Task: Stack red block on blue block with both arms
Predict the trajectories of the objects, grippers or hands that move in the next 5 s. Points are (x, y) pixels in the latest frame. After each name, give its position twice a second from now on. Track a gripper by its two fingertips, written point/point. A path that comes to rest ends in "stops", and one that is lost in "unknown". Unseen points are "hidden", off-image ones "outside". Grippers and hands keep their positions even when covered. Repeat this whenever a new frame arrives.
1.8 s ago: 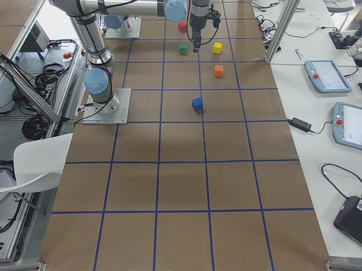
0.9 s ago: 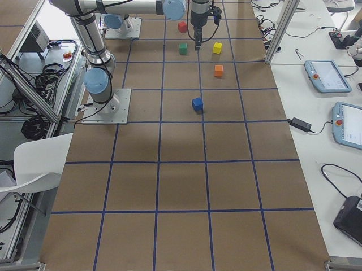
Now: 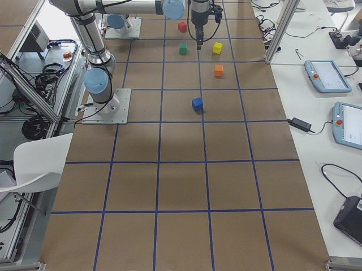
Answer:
red block: (182, 27) (182, 27) (182, 27) (182, 27) (184, 27) (192, 31) (200, 35) (199, 46) (195, 58) (193, 67) (193, 68)
left gripper: (185, 15)/(185, 10) (184, 21)/(184, 16) (183, 26)/(183, 22) (183, 27)/(183, 23) (184, 29)/(184, 26) (192, 33)/(192, 30) (200, 37)/(200, 34) (198, 48)/(199, 44) (194, 60)/(196, 56) (192, 64)/(194, 59) (194, 49)/(195, 44)

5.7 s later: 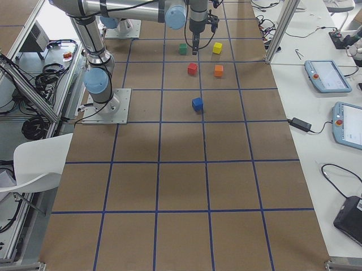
red block: (192, 69) (192, 69) (192, 69) (192, 69) (192, 69) (192, 69) (193, 71) (195, 75) (196, 78) (196, 86) (194, 94)
left gripper: (197, 27)/(197, 23) (194, 15)/(194, 12) (192, 4)/(192, 2) stops
right gripper: (195, 55)/(195, 49) (192, 58)/(192, 52) (189, 61)/(189, 56) (189, 66)/(189, 61) (190, 69)/(190, 64) (191, 71)/(192, 66) (193, 73)/(193, 69) (196, 77)/(194, 72) (199, 80)/(195, 76) (199, 87)/(194, 84) (198, 96)/(193, 92)

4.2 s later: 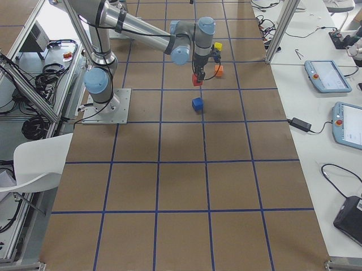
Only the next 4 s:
red block: (197, 80) (195, 90) (195, 96) (197, 99) stops
right gripper: (200, 81)/(195, 77) (198, 92)/(193, 88) (199, 97)/(193, 93) (201, 100)/(195, 95) (202, 100)/(195, 95) (203, 100)/(196, 94) (204, 93)/(197, 86) (203, 69)/(199, 63) (202, 49)/(200, 43)

